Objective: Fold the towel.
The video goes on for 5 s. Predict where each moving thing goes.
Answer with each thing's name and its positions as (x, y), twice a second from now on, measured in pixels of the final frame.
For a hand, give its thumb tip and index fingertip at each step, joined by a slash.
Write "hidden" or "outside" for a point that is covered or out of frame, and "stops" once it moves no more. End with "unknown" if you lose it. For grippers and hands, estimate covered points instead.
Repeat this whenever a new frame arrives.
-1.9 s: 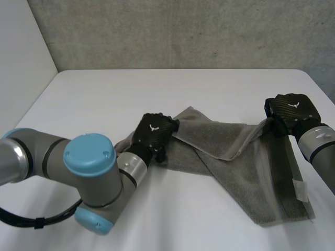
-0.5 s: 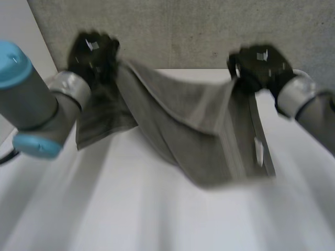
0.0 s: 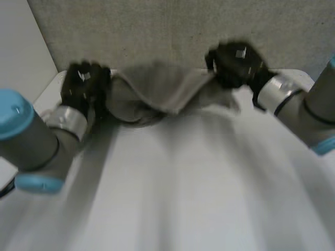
grey towel: (157, 94) (168, 123) (175, 140) stops
left robot hand: (104, 110)/(109, 81) (110, 150)/(123, 109) (103, 175)/(122, 129) (89, 176)/(106, 135) (89, 178)/(107, 138) (89, 180)/(107, 141) (89, 176)/(106, 138) (89, 173)/(105, 136) stops
right robot hand: (222, 85)/(210, 68) (249, 132)/(229, 101) (272, 173)/(245, 134) (282, 186)/(255, 151) (283, 171)/(262, 142) (283, 156)/(269, 134) (276, 166)/(262, 142) (270, 176)/(256, 150) (266, 180)/(253, 153) (270, 169)/(254, 150) (272, 166)/(258, 147)

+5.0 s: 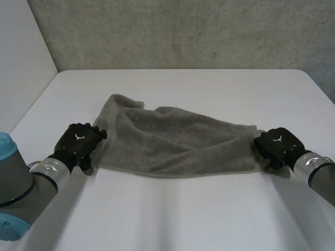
grey towel: (177, 142) (177, 142) (176, 142) (169, 138) (169, 139) (169, 139) (169, 139) (170, 132) (164, 101) (162, 102) (161, 89)
left robot hand: (89, 173)/(105, 136) (90, 173)/(105, 136) (90, 174)/(106, 136) (88, 172)/(105, 132) (93, 173)/(108, 134) (101, 172)/(117, 139) (108, 169)/(124, 144) (102, 150)/(114, 132) (65, 88)/(77, 65) (69, 68)/(79, 46) (80, 75)/(87, 58)
right robot hand: (272, 166)/(258, 147) (276, 165)/(262, 145) (274, 165)/(260, 145) (277, 151)/(267, 135) (276, 151)/(266, 135) (275, 152)/(265, 137) (274, 153)/(264, 138) (278, 141)/(268, 126) (305, 82)/(293, 67) (281, 67)/(269, 52) (259, 79)/(244, 62)

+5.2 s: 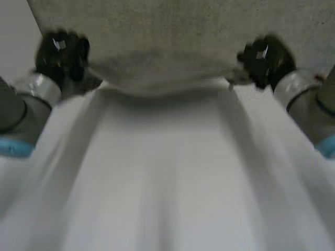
grey towel: (160, 74) (174, 123) (176, 131) (179, 140) (182, 143) (184, 140) (185, 139) (185, 141) (185, 143) (191, 146) (198, 149)
left robot hand: (79, 76)/(85, 62) (84, 162)/(100, 140) (70, 158)/(86, 138) (56, 155)/(72, 135) (55, 145)/(70, 127) (76, 126)/(86, 110) (89, 120)/(97, 99) (92, 134)/(100, 98) (94, 147)/(104, 97) stops
right robot hand: (259, 84)/(243, 65) (276, 155)/(261, 135) (289, 165)/(271, 146) (301, 175)/(280, 157) (302, 169)/(281, 152) (283, 142)/(269, 125) (275, 133)/(263, 116) (281, 152)/(267, 133) (287, 171)/(272, 150) (233, 166)/(217, 145) (179, 160)/(163, 140)

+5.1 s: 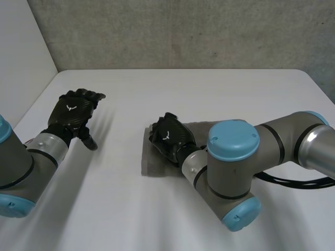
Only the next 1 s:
grey towel: (199, 150) (197, 150) (191, 150)
right robot hand: (169, 159)/(152, 139) (231, 148)/(211, 111) (228, 144)/(213, 117)

